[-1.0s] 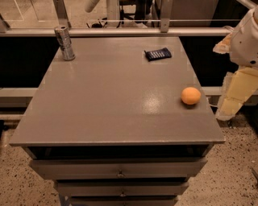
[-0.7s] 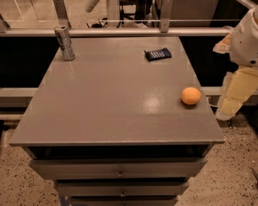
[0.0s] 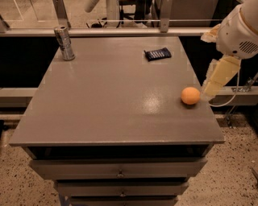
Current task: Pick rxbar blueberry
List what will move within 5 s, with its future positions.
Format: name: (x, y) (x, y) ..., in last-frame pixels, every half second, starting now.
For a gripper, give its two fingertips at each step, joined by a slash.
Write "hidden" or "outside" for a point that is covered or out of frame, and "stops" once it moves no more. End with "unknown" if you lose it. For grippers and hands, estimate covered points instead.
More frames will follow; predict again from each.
robot gripper: (205, 98)/(202, 38) (181, 77)/(187, 29) (167, 68)/(180, 30) (158, 64)/(174, 35) (152, 63)/(170, 41) (150, 60)/(168, 43) (149, 60)/(166, 45) (148, 60)/(164, 46) (150, 59)/(158, 51) (151, 58)/(155, 52) (150, 56)/(152, 52)

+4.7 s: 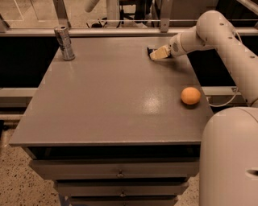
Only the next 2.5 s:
dark blue snack bar: (160, 54) (153, 52) (147, 51) (133, 53) (127, 62) (125, 72)
robot gripper: (151, 58)/(154, 53) (149, 55)/(151, 51) (147, 53)/(149, 49) (137, 51)/(140, 43) (129, 55)/(130, 47) (124, 59)/(123, 54)

